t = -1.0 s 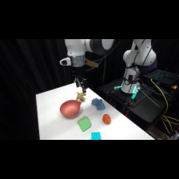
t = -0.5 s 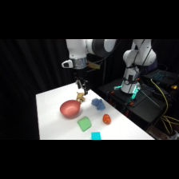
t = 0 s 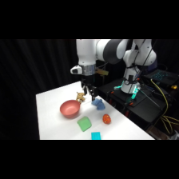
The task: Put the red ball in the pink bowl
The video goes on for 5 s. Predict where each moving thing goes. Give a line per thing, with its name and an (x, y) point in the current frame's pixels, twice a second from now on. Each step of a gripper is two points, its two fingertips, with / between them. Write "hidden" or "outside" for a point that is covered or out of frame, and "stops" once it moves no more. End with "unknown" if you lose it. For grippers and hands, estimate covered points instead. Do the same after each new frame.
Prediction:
red speckled ball: (107, 119) (107, 119) (107, 119) (107, 119) (105, 121) (103, 121) (99, 112) (90, 102) (74, 96) (69, 97) (68, 100)
gripper: (85, 94)/(93, 100) (96, 102)/(105, 109) (103, 108)/(113, 115) (106, 114)/(116, 120) (105, 120)/(109, 123) (104, 120)/(105, 121) (100, 111)/(101, 111) (90, 101)/(90, 102) (74, 94)/(74, 94) (68, 96)/(68, 97) (68, 99)/(68, 100)

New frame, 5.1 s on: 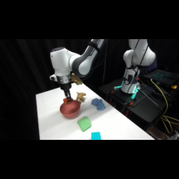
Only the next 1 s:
red speckled ball: (68, 101) (69, 107) (69, 110)
gripper: (69, 100)/(69, 101) (68, 100)/(69, 103) (67, 94)/(69, 101)

